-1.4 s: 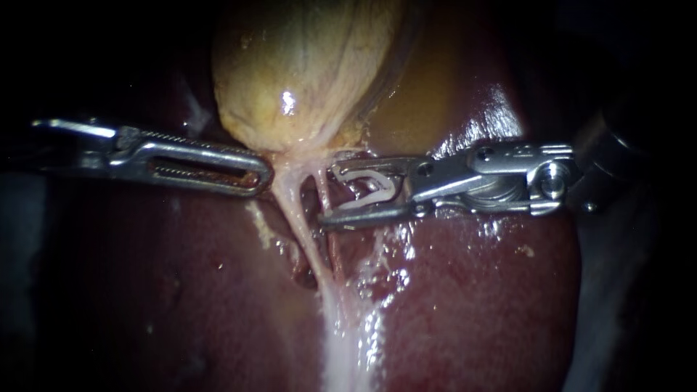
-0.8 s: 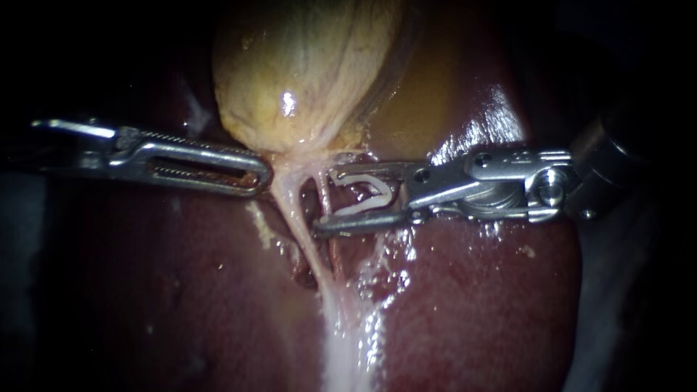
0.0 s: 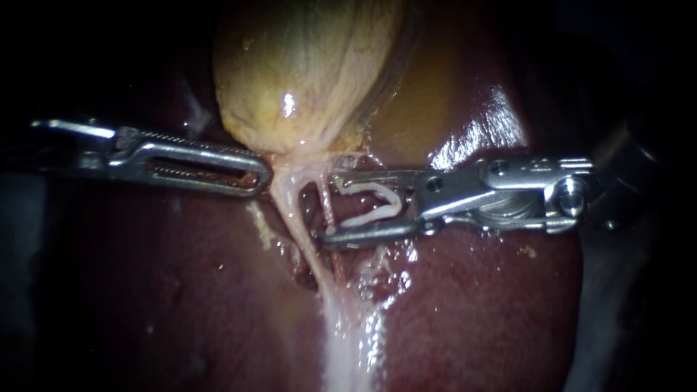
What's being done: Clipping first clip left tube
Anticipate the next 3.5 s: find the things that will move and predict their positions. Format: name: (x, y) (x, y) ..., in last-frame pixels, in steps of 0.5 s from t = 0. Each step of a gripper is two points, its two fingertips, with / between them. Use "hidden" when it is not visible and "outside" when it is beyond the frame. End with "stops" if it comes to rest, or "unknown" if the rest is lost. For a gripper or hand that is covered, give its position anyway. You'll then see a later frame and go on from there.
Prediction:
white surgical clip: (370, 205) (365, 221) (355, 236) (342, 258) (324, 282) (308, 299) (302, 296) (297, 289)
thick pale pink tube (cystic duct): (304, 234) (302, 235) (300, 235) (300, 236) (294, 240) stops
right gripper: (332, 180)/(321, 241) (329, 196)/(316, 258) (318, 211)/(306, 274) (309, 235)/(295, 296) (286, 260)/(279, 319) (265, 283)/(264, 336) (257, 288)/(257, 323) (253, 290)/(252, 303)

